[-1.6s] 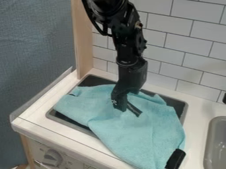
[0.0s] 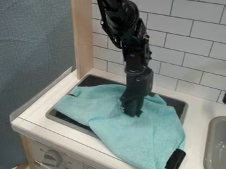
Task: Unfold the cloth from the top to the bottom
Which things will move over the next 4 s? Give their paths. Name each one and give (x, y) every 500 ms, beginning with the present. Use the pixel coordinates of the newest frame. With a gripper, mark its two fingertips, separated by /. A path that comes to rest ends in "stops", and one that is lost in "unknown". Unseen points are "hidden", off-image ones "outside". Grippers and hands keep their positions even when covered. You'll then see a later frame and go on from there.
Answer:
turquoise cloth: (130, 121) (130, 121) (130, 121) (126, 123) (125, 125) (124, 126) (123, 127) (122, 128) (122, 128)
black robot gripper: (132, 116)/(140, 107) (135, 115)/(139, 112) (135, 111)/(139, 109) (116, 109)/(120, 107) (90, 130)/(94, 128) (79, 142)/(85, 134) (77, 147)/(87, 131) (76, 153)/(88, 128) (75, 156)/(89, 126)

